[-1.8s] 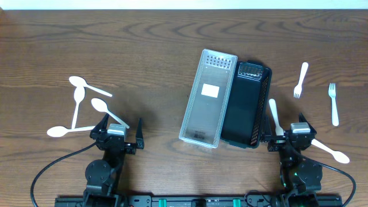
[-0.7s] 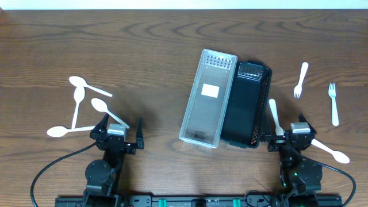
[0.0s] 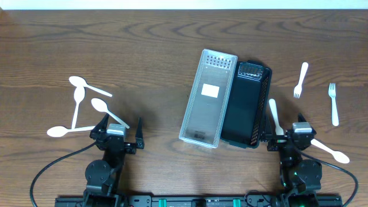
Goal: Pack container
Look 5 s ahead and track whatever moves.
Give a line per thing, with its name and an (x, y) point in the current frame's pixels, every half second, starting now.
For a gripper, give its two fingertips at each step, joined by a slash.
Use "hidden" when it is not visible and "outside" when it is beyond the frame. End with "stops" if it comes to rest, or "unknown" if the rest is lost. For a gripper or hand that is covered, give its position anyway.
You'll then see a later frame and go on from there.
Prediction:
clear plastic basket: (208, 98) (208, 98) (208, 98) (208, 98) (208, 98) (206, 98) (202, 98) (200, 99) stops
black plastic basket: (246, 104) (246, 104) (246, 104) (246, 104) (246, 104) (244, 103) (239, 102) (237, 102) stops
robot's left gripper: (109, 113)/(139, 117) (96, 92)/(129, 91) (105, 92)/(135, 88) stops
robot's right gripper: (266, 114)/(298, 114) (292, 92)/(325, 99) (291, 81)/(310, 86) (288, 94)/(288, 94) (274, 85)/(274, 85) (267, 85)/(267, 85) (261, 85)/(261, 85) (253, 83)/(253, 83) (268, 49)/(297, 55) (293, 59)/(319, 71) (284, 74)/(308, 86)

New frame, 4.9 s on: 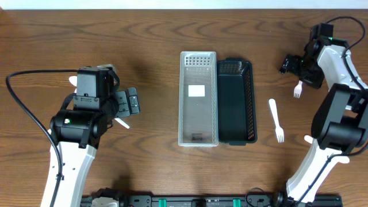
white plastic fork: (301, 81) (301, 81) (301, 81) (301, 81) (300, 81) (283, 74) (262, 66) (238, 81) (226, 104) (226, 108) (226, 108)
robot's right gripper: (283, 73)/(307, 84) (289, 75)/(312, 87) (287, 78)/(310, 88) (292, 81)/(305, 86) (296, 83)/(300, 85) (296, 84)/(298, 85) (281, 75)/(283, 76) (230, 87)/(232, 87) (219, 105)/(231, 105) (258, 73)/(287, 77) (267, 108)/(295, 116)

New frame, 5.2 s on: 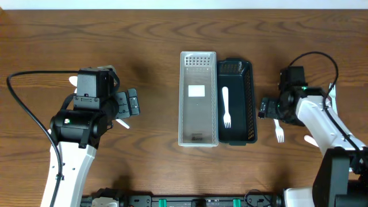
white plastic fork: (277, 120) (277, 120) (277, 120) (276, 120) (275, 120) (272, 118) (262, 106) (252, 94) (243, 87) (239, 95) (234, 102)
robot's right gripper: (263, 113)/(291, 119) (260, 119)/(286, 125) (265, 119)/(281, 123) (269, 120)/(277, 122) (270, 121)/(276, 122) (271, 121)/(275, 122) (272, 119)/(274, 120) (276, 86)/(278, 87) (237, 91)/(239, 91) (230, 95)/(241, 95) (272, 66)/(301, 81)

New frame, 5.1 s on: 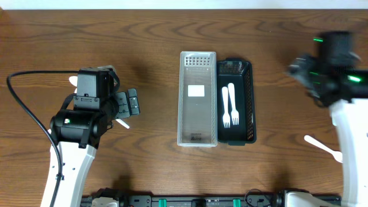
white plastic spoon: (328, 149) (328, 149) (328, 149) (327, 151) (326, 152) (326, 153) (326, 149) (307, 131) (259, 102) (240, 92) (240, 95)
robot's right gripper: (303, 69)/(328, 94) (329, 124)/(329, 150) (329, 134)/(329, 161) (326, 138)/(327, 160) (326, 147)/(326, 156) (325, 151)/(325, 156) (325, 152)/(325, 154) (320, 102)/(321, 103) (249, 77)/(251, 78) (235, 92)/(243, 92) (279, 53)/(308, 58)

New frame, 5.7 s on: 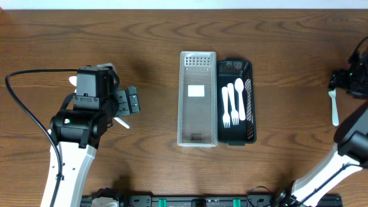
pale green plastic fork: (333, 104) (332, 104) (321, 95) (304, 80) (285, 70) (257, 84) (229, 97) stops
robot's left gripper: (105, 93)/(135, 89) (105, 93)/(135, 89) (105, 93)/(135, 89) (105, 93)/(135, 89) (105, 93)/(135, 89) (105, 94)/(135, 90) (103, 93)/(134, 88) (43, 104)/(62, 77) (61, 135)/(60, 109) (69, 141)/(68, 116) (70, 140)/(69, 116)
robot's right gripper: (330, 90)/(353, 97) (320, 99)/(337, 103) (326, 101)/(330, 102) (324, 100)/(326, 101) (263, 56)/(266, 56) (226, 84)/(232, 83) (221, 78)/(248, 73) (301, 50)/(335, 58) (305, 60)/(338, 70) (304, 64)/(337, 74) (304, 64)/(337, 74)

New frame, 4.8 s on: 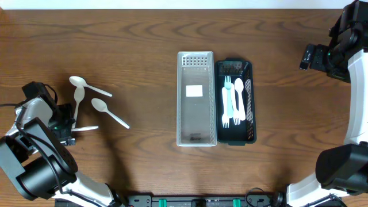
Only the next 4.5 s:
white plastic spoon: (71, 130) (71, 130) (70, 129) (98, 112) (143, 82) (179, 86) (196, 101) (196, 102) stops
robot's left gripper: (70, 141)/(69, 116) (70, 136)/(68, 120) (69, 128)/(69, 127) (67, 120)/(67, 119) (127, 60)/(128, 59) (197, 86)/(198, 86) (190, 90)/(205, 97) (78, 54)/(110, 50) (40, 95)/(67, 86) (51, 103)/(78, 97)

